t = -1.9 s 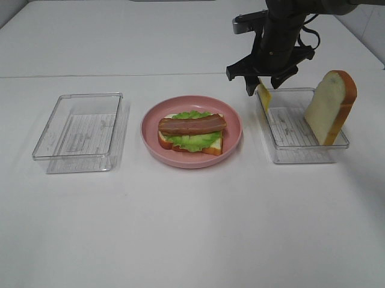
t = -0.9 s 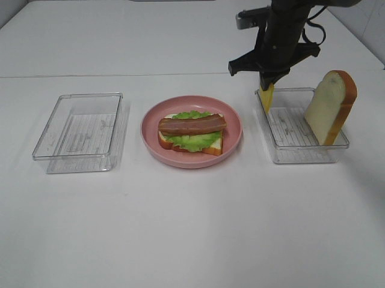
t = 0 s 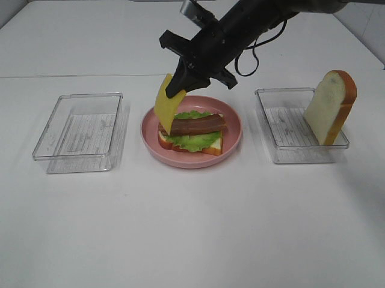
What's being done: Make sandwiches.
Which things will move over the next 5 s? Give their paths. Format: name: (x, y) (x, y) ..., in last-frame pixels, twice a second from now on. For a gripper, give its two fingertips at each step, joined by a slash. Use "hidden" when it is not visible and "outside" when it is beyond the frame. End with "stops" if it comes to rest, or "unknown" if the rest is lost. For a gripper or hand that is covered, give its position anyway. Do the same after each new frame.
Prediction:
yellow cheese slice: (169, 103) (176, 119) (186, 129) (188, 131) stops
white bread slice: (330, 107) (330, 107) (330, 107) (330, 107) (330, 107) (330, 107) (330, 107) (329, 107) (304, 87) (234, 69) (165, 76)
black robot gripper: (168, 97)/(172, 97) (181, 113)/(185, 113) (182, 116)/(207, 120) (203, 90)/(238, 88) (274, 57)/(316, 53) (314, 63)/(358, 62) (325, 85)/(361, 83) (327, 98)/(348, 94) (308, 76)/(321, 75) (240, 57)/(253, 59) (173, 64)/(185, 70)

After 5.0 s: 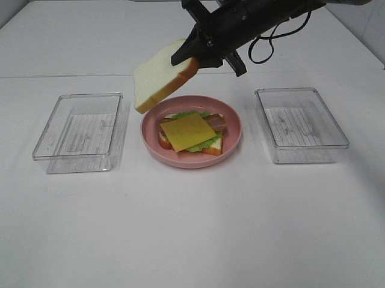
white bread slice: (165, 76) (168, 81) (176, 94) (184, 107) (191, 114) (195, 118) stops
black robot gripper: (173, 64)/(185, 70) (176, 70)/(188, 77) (185, 83)/(197, 90) (194, 97)/(205, 104) (194, 100)/(219, 117) (208, 100)/(242, 116) (255, 75)/(297, 76) (331, 32)/(383, 22) outside outside outside

